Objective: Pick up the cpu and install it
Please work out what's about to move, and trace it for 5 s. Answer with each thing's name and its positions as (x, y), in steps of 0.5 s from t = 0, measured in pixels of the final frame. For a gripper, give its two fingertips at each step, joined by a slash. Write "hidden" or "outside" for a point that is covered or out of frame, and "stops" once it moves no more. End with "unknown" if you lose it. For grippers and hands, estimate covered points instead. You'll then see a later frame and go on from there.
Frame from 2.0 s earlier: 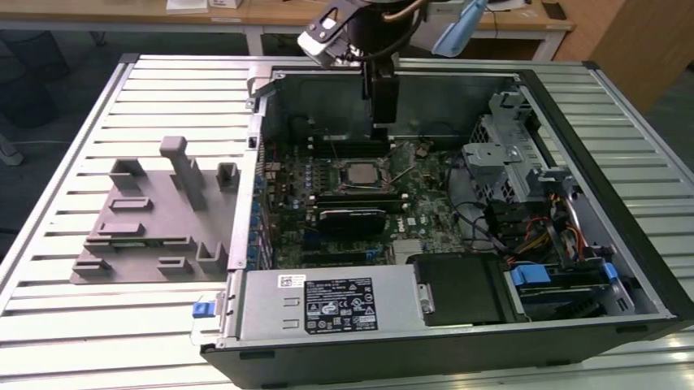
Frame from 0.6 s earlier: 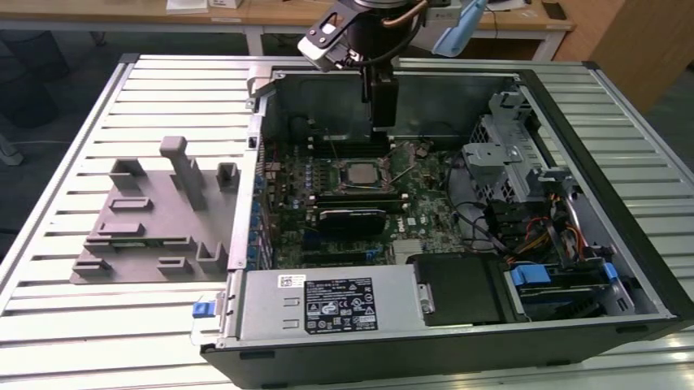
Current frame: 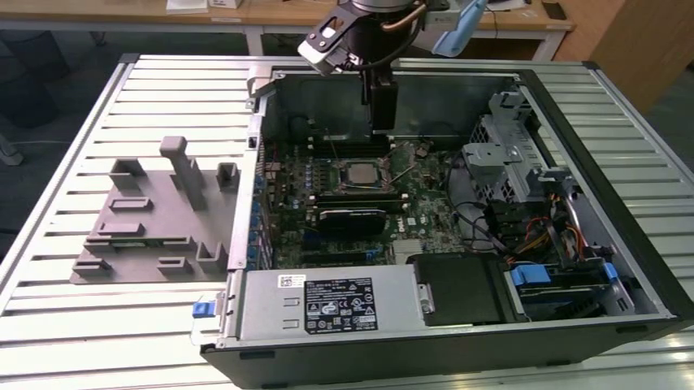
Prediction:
gripper: (376, 149)/(368, 113) (375, 153)/(368, 116) (374, 157)/(367, 121) (373, 162)/(367, 125) (373, 166)/(366, 130) (372, 170)/(365, 134) (371, 174)/(365, 138) (371, 176)/(364, 140) (370, 175)/(364, 142) (369, 174)/(365, 148) (369, 172)/(365, 153)

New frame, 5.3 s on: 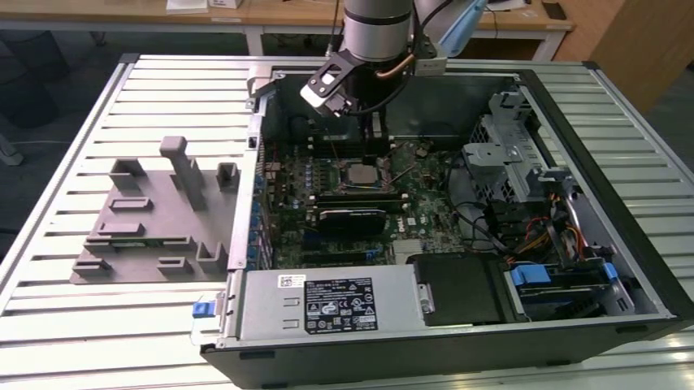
gripper: (368, 170)/(366, 156) (367, 165)/(366, 161) (367, 163)/(367, 163) (367, 163)/(367, 163) (367, 164)/(367, 163) (367, 164)/(367, 163) (367, 160)/(367, 160) (368, 156)/(368, 155) (368, 156)/(368, 155) (371, 156)/(371, 155) (378, 155)/(378, 155)

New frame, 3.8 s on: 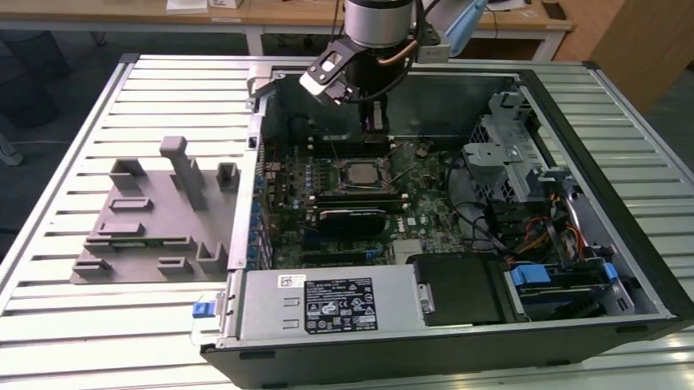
gripper: (368, 156)/(368, 155) (370, 156)/(370, 155) (375, 155)/(375, 155) (382, 155)/(382, 155) (389, 155)/(389, 155) (395, 155)/(395, 155) (404, 155)/(404, 155) (414, 155)/(414, 155) (420, 155)/(420, 155) stops

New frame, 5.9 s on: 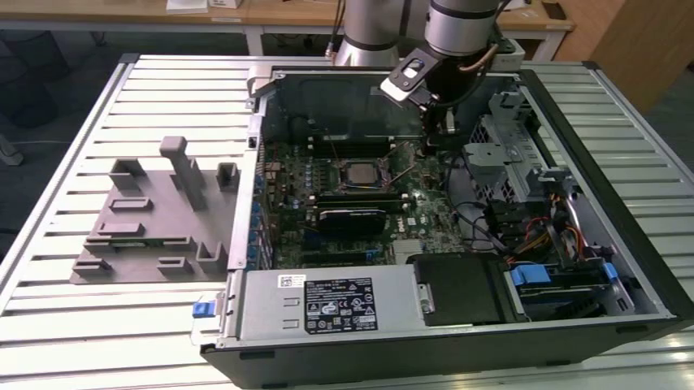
thin metal socket lever: (402, 174) (402, 174) (402, 174) (402, 174) (401, 174) (399, 174) (398, 173) (397, 173) (393, 172) (389, 171) (385, 171)
gripper: (426, 158)/(426, 158) (426, 160)/(425, 160) (424, 159)/(424, 159) (422, 159)/(421, 158) (421, 160)/(421, 160) (420, 160)/(420, 160) (415, 160)/(415, 160) (410, 160)/(410, 160) (404, 160)/(404, 160) (397, 160)/(397, 160) (388, 160)/(388, 160)

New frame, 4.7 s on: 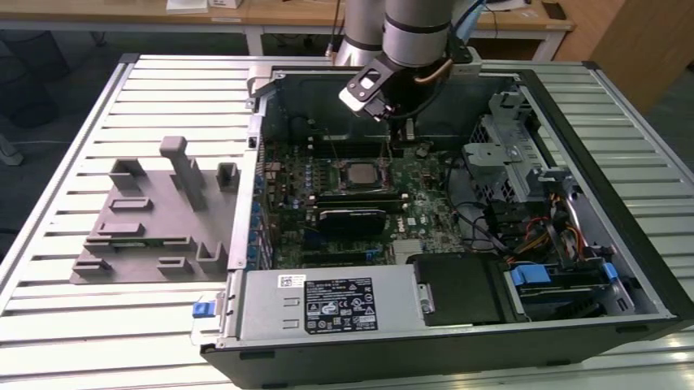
metal CPU socket load plate: (384, 161) (380, 161) (376, 161) (371, 163) (367, 166) (364, 171) stops
thin metal socket lever: (387, 171) (383, 171) (380, 172) (377, 174) stops
gripper: (394, 160)/(393, 160) (385, 160)/(385, 160) (381, 160)/(381, 160) (372, 162)/(372, 162) (369, 166)/(369, 166) stops

